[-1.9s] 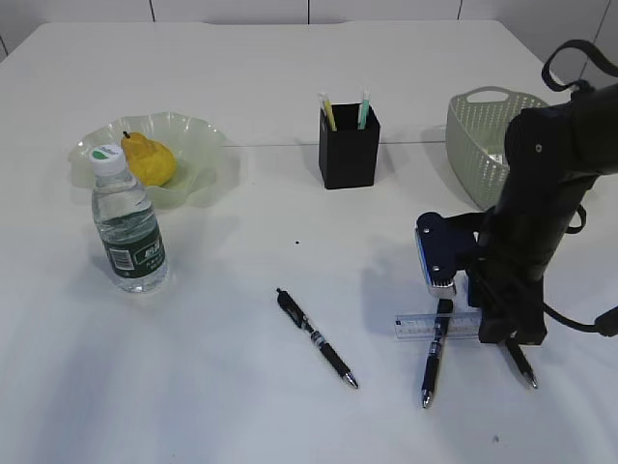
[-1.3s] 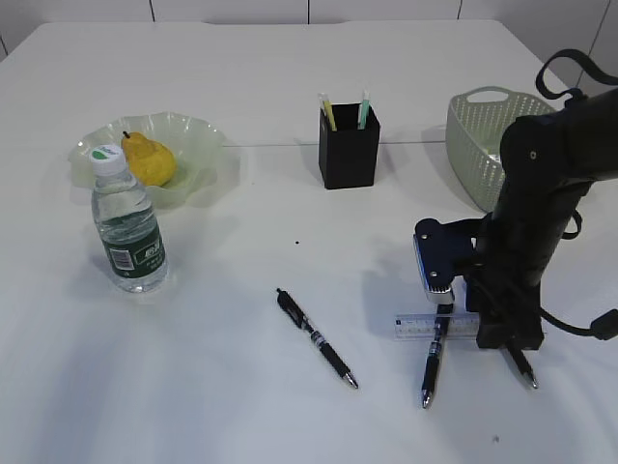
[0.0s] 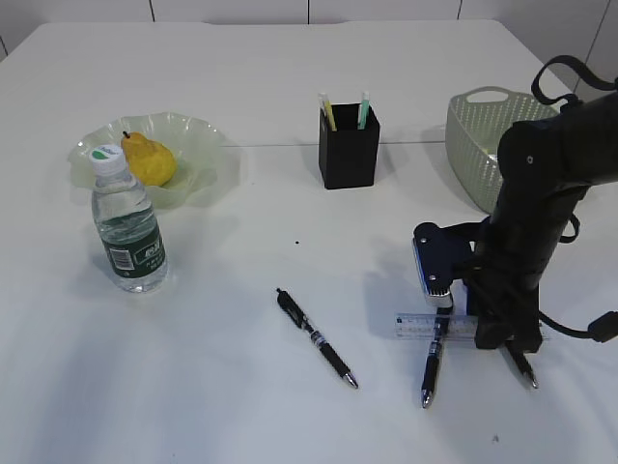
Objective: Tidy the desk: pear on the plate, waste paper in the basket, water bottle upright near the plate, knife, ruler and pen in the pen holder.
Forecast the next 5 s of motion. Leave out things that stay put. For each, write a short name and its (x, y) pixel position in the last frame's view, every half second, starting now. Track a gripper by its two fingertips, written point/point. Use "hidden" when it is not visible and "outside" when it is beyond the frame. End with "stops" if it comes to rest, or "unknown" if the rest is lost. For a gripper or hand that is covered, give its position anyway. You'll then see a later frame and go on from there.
clear plastic ruler: (473, 329) (441, 271) (408, 214) (394, 162) (392, 113) (390, 64) (377, 45) (356, 49) (350, 72) (348, 87) (346, 90)
robot's right gripper: (487, 345)/(479, 323) (482, 323)/(475, 301) (429, 247)/(428, 226) (384, 183)/(391, 164) (379, 99)/(395, 85) (383, 79)/(403, 71) (363, 54)/(383, 50) (341, 67)/(359, 64) (338, 91)/(356, 88) (337, 106)/(355, 104) (334, 108)/(351, 106)

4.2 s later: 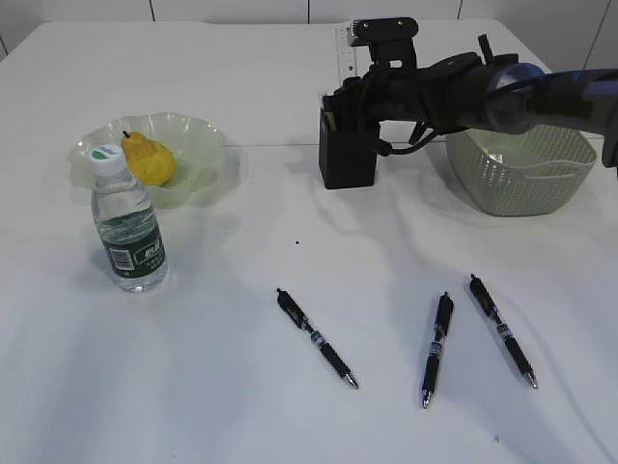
clear plastic ruler: (349, 84) (348, 89) (345, 92) (341, 123) (347, 124) stops
robot's right gripper: (338, 103)/(355, 100) (336, 107)/(353, 104) (332, 109)/(349, 107) (330, 110)/(349, 107) (330, 110)/(349, 107) (330, 82)/(350, 79) (316, 32)/(337, 26) (368, 90)/(393, 89) (413, 128)/(442, 128) (437, 180)/(468, 178) (486, 295)/(517, 287)

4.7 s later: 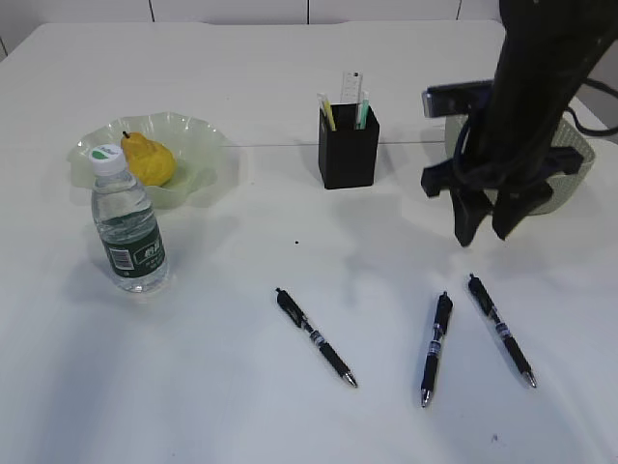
robot's left gripper: outside outside outside outside/(16, 272) outside/(32, 259) outside/(27, 254) stops
robot's right gripper: (467, 241)/(497, 235) (480, 287)/(511, 279) (496, 272)/(527, 266) (488, 274)/(518, 269) (484, 282)/(513, 277) (479, 298)/(508, 294) (478, 302)/(504, 298) (476, 305)/(501, 301) (483, 304)/(492, 303) stops

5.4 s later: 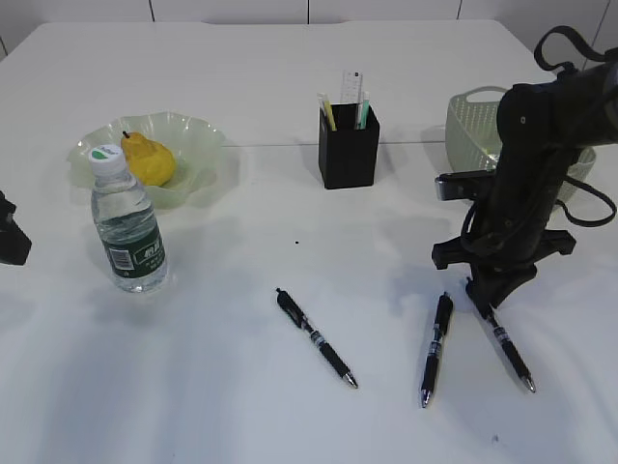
robot's right gripper: (483, 306)/(490, 305) (476, 307)/(496, 305) (476, 306)/(495, 304) (474, 306)/(494, 303) (473, 304)/(493, 302) (473, 304)/(493, 302) (473, 304)/(492, 301) (472, 303)/(491, 300) (469, 303)/(494, 300) (469, 309)/(494, 306) (476, 308)/(486, 307)

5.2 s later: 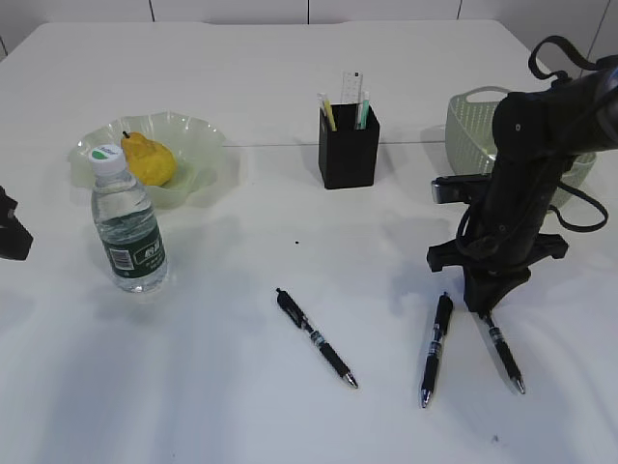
black pen: (495, 335) (484, 294) (460, 213) (418, 130) (389, 85) (370, 72) (359, 80) (356, 103) (355, 119) (353, 135) (353, 135)
robot's right gripper: (476, 308)/(485, 307) (478, 299)/(486, 298) (443, 177)/(451, 177) (408, 72)/(415, 72) (374, 56)/(381, 55) (368, 35)/(375, 35) (358, 44)/(364, 44) (352, 97)/(358, 97) (338, 112)/(359, 111) (325, 66)/(349, 66) (382, 65)/(411, 66)

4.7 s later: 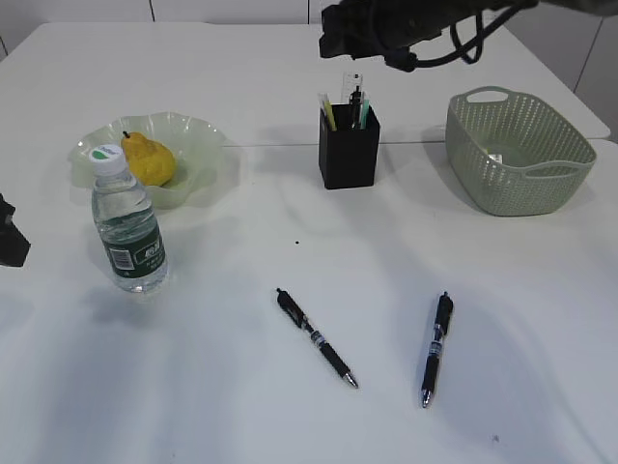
robot's right gripper: (331, 54)/(356, 55) (390, 110)/(422, 111) (388, 241)/(423, 237) (430, 334)/(471, 337) (408, 295)/(446, 304) (421, 307)/(459, 320) (439, 304)/(475, 316) (430, 306)/(466, 317) (428, 307)/(462, 317) (427, 320)/(461, 330) (432, 327)/(450, 332)

